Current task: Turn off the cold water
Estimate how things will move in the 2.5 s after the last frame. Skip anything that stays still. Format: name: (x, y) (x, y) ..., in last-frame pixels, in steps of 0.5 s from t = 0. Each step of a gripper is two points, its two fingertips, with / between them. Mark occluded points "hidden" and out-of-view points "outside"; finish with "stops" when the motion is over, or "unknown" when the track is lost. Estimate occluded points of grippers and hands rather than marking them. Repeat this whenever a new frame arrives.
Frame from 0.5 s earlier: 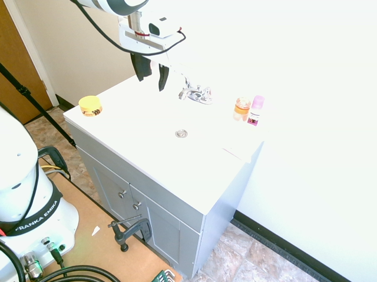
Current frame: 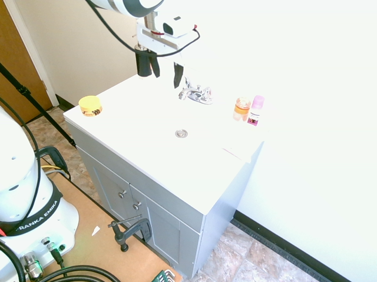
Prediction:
gripper: (178, 86)/(162, 77) (210, 81)/(194, 75) (217, 95)/(201, 90) (225, 99)/(209, 94) (236, 98)/(220, 94) (233, 95)/(217, 90)

